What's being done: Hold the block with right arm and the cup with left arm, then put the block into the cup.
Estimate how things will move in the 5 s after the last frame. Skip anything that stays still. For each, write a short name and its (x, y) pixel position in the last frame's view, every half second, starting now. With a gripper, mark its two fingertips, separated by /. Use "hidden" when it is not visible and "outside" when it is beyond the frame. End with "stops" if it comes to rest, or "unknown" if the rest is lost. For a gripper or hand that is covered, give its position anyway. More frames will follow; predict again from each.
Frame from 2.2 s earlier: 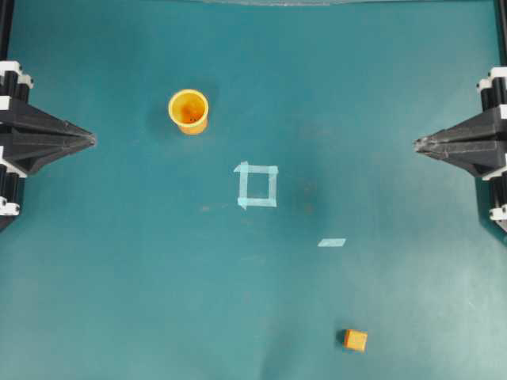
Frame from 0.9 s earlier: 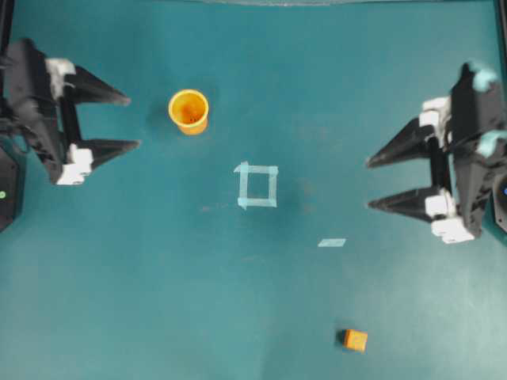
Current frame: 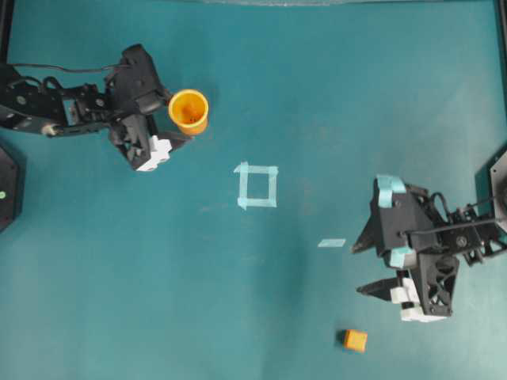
orange cup: (189, 112) (194, 115) (217, 141) (254, 176) (260, 184) stops
orange block: (356, 340) (356, 340) (356, 340) (356, 340) (356, 340) hidden (284, 167) (272, 167) (262, 174) (261, 185) (261, 185)
robot's left gripper: (179, 97)/(194, 142) (192, 97)/(206, 139) (220, 129)/(222, 169) (265, 161)/(259, 204) (269, 168)/(262, 211) stops
robot's right gripper: (361, 304)/(353, 246) (364, 324)/(356, 267) (363, 352)/(360, 297) (354, 378)/(350, 325) (357, 365)/(352, 313) (351, 347)/(346, 310) (289, 214)/(293, 175) (261, 190)/(266, 151) (258, 191)/(264, 151) (257, 208)/(263, 152) (257, 209)/(263, 153)

